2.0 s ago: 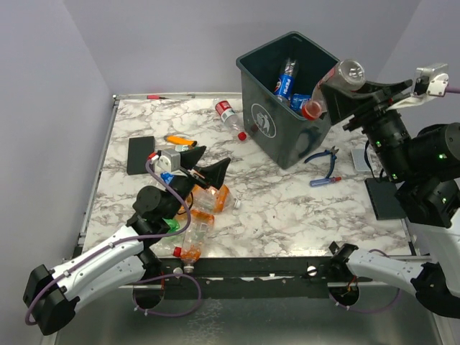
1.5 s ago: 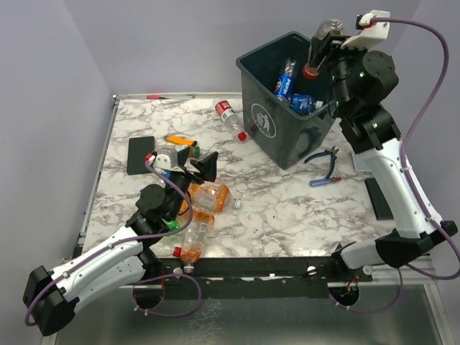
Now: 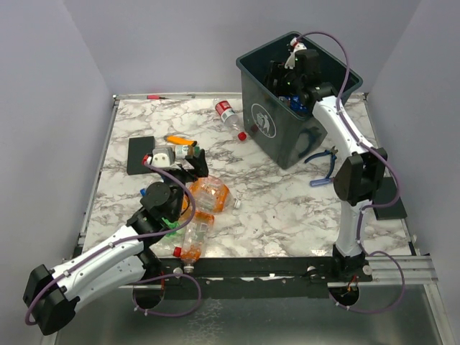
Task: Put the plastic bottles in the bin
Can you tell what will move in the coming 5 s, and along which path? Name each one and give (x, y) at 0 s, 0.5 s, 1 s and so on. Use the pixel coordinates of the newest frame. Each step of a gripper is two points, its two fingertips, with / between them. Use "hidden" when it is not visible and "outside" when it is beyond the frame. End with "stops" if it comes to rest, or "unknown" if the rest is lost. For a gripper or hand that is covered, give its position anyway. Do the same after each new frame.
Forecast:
red-label water bottle with red cap: (229, 119) (229, 119) (229, 119) (229, 119) (229, 119) (227, 115) (214, 96) (202, 77) (217, 97) (258, 169) (269, 207)
robot's left gripper: (176, 151)/(203, 149) (178, 152)/(205, 150) (182, 155)/(209, 153) (210, 136)/(231, 127) (226, 142)/(239, 131) (234, 139)/(242, 131) (238, 137)/(242, 132) (222, 138)/(226, 133) (220, 129)/(228, 135) (226, 166)/(227, 174) (241, 186)/(239, 191)
robot's right gripper: (261, 87)/(278, 88) (276, 42)/(300, 45) (273, 147)/(289, 138) (275, 188)/(288, 181) (279, 192)/(291, 183) (279, 193)/(291, 185) (279, 193)/(291, 185) (280, 193)/(292, 184) (278, 163)/(288, 152) (307, 146)/(321, 127) (279, 189)/(290, 180)

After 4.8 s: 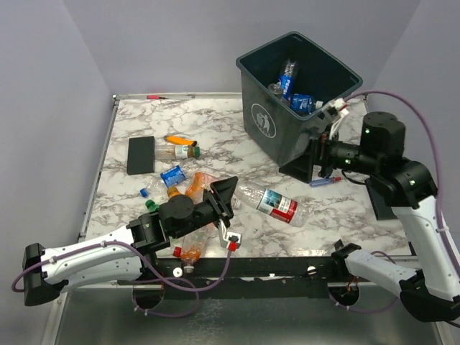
red-label water bottle with red cap: (268, 203) (272, 213) (270, 218) (276, 179) (274, 145) (275, 135) (274, 140) (265, 150) (266, 154) (267, 158) (278, 148)
robot's left gripper: (238, 180)/(236, 185) (241, 187)/(239, 192) (243, 189)/(240, 193) (227, 165)/(237, 190) (248, 161)/(267, 188) (270, 164)/(280, 187) (277, 169)/(282, 183) (263, 170)/(270, 186) (260, 174)/(268, 189) (260, 174)/(268, 190) (256, 169)/(269, 193)
robot's right gripper: (280, 169)/(294, 158) (275, 216)/(283, 206) (265, 234)/(270, 226) (264, 206)/(269, 198) (256, 156)/(261, 146) (258, 154)/(261, 143) (259, 161)/(262, 143) (280, 142)/(291, 119) (256, 127)/(269, 113) (273, 126)/(282, 115) (273, 123)/(279, 117)

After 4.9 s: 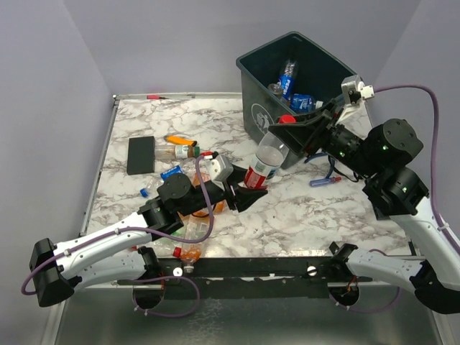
red-label water bottle with red cap: (267, 157) (324, 110) (336, 78) (317, 82) (304, 94) (299, 98) (301, 100) (302, 100) (302, 101) hidden hidden
Pepsi bottle: (287, 80) (287, 80) (287, 80) (287, 80) (286, 82) (284, 86) stops
robot's left gripper: (259, 174)/(267, 190) (216, 142)/(242, 162) (192, 152)/(221, 163) (185, 151)/(215, 160) (186, 151)/(216, 161) (187, 151)/(217, 161) (189, 152)/(218, 162) (190, 152)/(220, 163) stops
robot's right gripper: (271, 124)/(276, 118) (337, 94)/(346, 90) (347, 11)/(362, 13) (330, 42)/(340, 43) (292, 72)/(300, 73) (305, 73)/(313, 75) (288, 77)/(314, 81) (292, 75)/(316, 73) (297, 58)/(319, 62) (297, 76)/(311, 80) (282, 85)/(297, 90)

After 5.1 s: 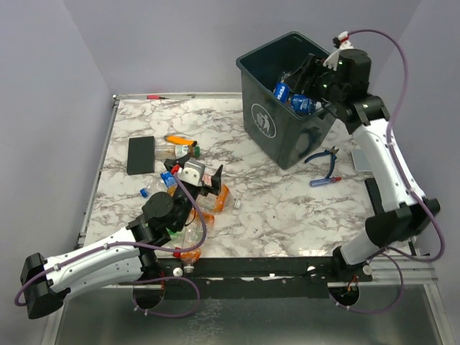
wide orange-label bottle with white cap: (210, 194) (210, 194) (210, 194) (210, 194) (210, 194) (212, 190) (213, 189) (213, 188) (231, 188) (243, 189) (245, 190)
green bottle: (163, 218) (163, 218) (163, 218) (163, 218) (163, 218) (154, 220) stops
small orange juice bottle: (178, 203) hidden hidden (178, 203) (178, 203) (169, 198) stops
robot's left gripper: (193, 153)/(222, 164) (193, 155)/(222, 165) (197, 169)/(224, 170) (213, 200)/(235, 189) (216, 208)/(237, 195) (198, 209)/(217, 194) (201, 202)/(216, 191) (201, 200)/(212, 193) (209, 198)/(219, 193) (225, 196)/(244, 194) (223, 191)/(240, 189)
robot's right gripper: (286, 80)/(301, 85) (293, 153)/(301, 142) (279, 194)/(286, 192) (279, 195)/(287, 195) (279, 197)/(288, 197) (268, 204)/(277, 203) (250, 202)/(261, 201) (233, 194)/(246, 191) (238, 208)/(244, 206) (246, 221)/(259, 217) (257, 203)/(275, 206)

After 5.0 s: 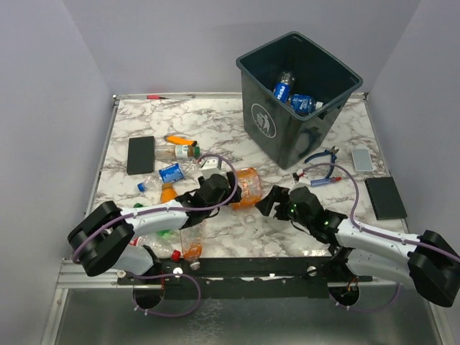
wide orange-label bottle with white cap: (245, 190) (242, 186) (241, 186) (240, 187) (246, 190) (259, 181) (265, 167) (264, 164) (259, 162) (259, 174) (261, 194)
robot's left gripper: (223, 191)/(240, 189) (221, 192)/(233, 189) (223, 193)/(232, 190) (225, 194)/(232, 192) (218, 200)/(232, 196) (222, 182)/(236, 184) (243, 189)/(253, 206) (259, 194)/(267, 211) (261, 197)/(264, 203) (241, 166)/(247, 173) (233, 183)/(232, 188)
robot's right gripper: (257, 203)/(275, 206) (256, 194)/(275, 200) (251, 189)/(266, 196) (240, 183)/(252, 188) (249, 198)/(253, 201) (267, 183)/(267, 181) (269, 172)/(269, 171) (267, 169)/(266, 167) (268, 169)/(267, 167) (292, 158)/(299, 147) (283, 168)/(298, 159)

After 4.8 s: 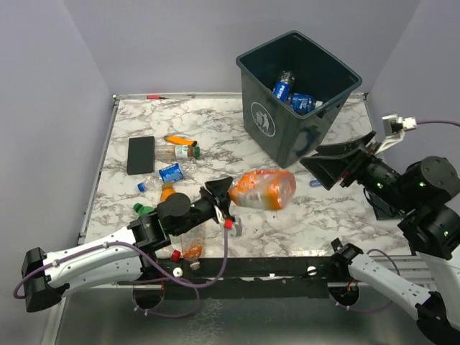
wide orange-label bottle with white cap: (261, 190) (261, 201) (261, 212) (263, 219) (271, 216) (280, 203) (283, 185) (283, 171) (276, 169) (270, 174) (265, 180)
robot's left gripper: (232, 179)/(234, 186) (240, 189)/(237, 192) (241, 188)/(238, 190) (239, 186)/(236, 189) (240, 177)/(234, 190) (225, 177)/(225, 194) (235, 165)/(257, 190) (242, 165)/(256, 178) (269, 178)/(275, 191) (269, 184)/(272, 194) (261, 189)/(265, 201)
robot's right gripper: (300, 157)/(314, 146) (262, 188)/(277, 182) (254, 206)/(257, 204) (254, 206)/(253, 205) (261, 203)/(262, 200) (274, 188)/(276, 181) (290, 158)/(296, 150) (286, 156)/(292, 150) (279, 157)/(284, 150) (272, 160)/(282, 146) (263, 143)/(273, 127)

